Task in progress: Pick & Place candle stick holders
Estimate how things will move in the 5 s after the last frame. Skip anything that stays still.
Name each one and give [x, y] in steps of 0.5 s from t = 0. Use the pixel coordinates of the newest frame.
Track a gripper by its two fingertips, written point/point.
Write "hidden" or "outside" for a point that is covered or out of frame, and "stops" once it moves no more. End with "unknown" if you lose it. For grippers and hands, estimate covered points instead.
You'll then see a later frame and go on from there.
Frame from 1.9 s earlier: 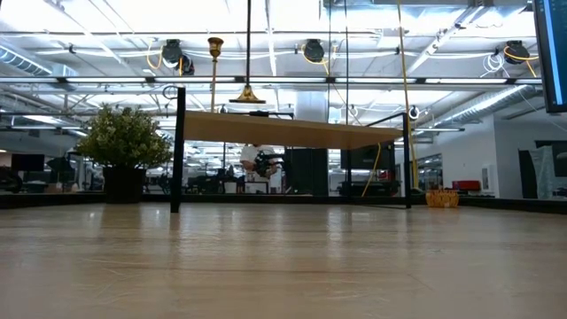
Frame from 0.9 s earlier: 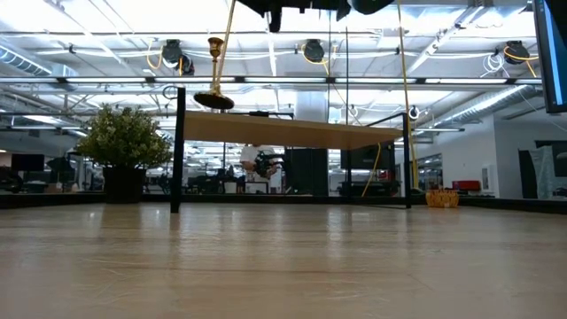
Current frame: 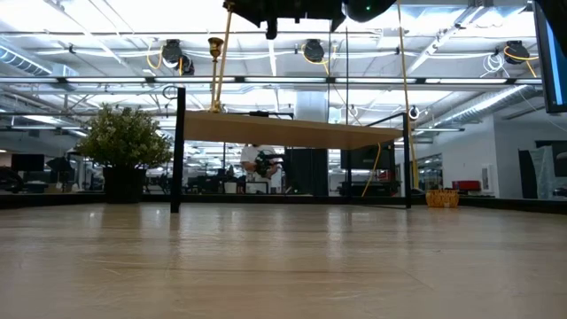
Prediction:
robot's right gripper: outside outside outside outside/[234, 0] outside outside outside outside outside outside outside

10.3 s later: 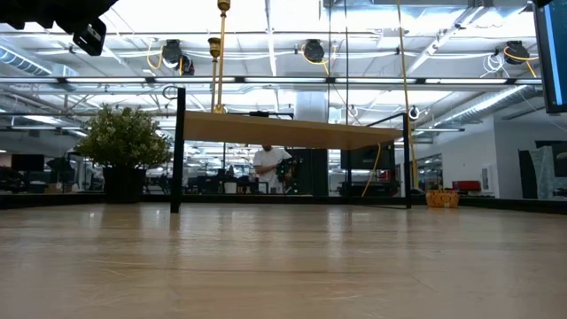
gold candlestick holder: hidden hidden hidden hidden hidden [464, 75] [394, 55] [325, 44] [299, 45] stops
robot's right gripper: outside outside outside outside outside [536, 19]/[535, 20] outside [352, 9]/[352, 9] [332, 12]/[332, 13] [323, 19]/[322, 19] [326, 18]/[326, 19]

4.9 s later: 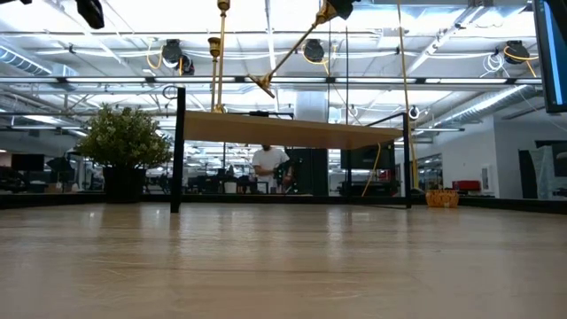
gold candlestick holder: [294, 48] [303, 49] [302, 44] [282, 19] [259, 16] [240, 12] [228, 8] [222, 8] [223, 10] [233, 16] [239, 21]
robot's right gripper: [325, 18]/[324, 19] [333, 20]/[333, 20] [338, 8]/[338, 9] outside outside outside outside outside outside outside outside

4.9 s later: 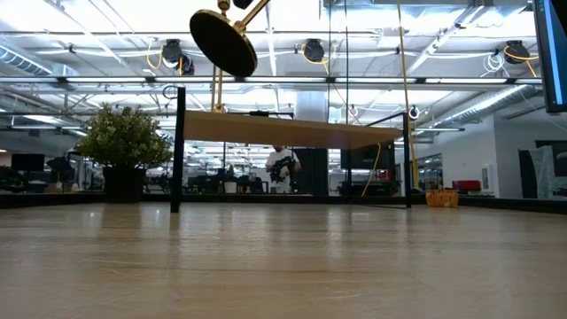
gold candlestick holder: [244, 22] [219, 15] [223, 19] [236, 28] [249, 36] [264, 33] [319, 9] hidden hidden [267, 0] [259, 15]

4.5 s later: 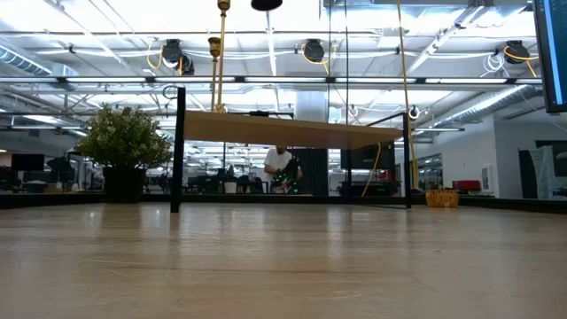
gold candlestick holder: [267, 0] [259, 15] [251, 30] [251, 44] [252, 54] [253, 51] [256, 55] [255, 60] [254, 66] [251, 71] [250, 75]
robot's left gripper: outside outside outside [260, 14]/[257, 8] [263, 21]/[259, 15] [260, 13]/[255, 8] [265, 20]/[261, 15] [266, 23]/[261, 18] [264, 24]/[259, 19] [264, 28]/[259, 23] [262, 40]/[258, 35]

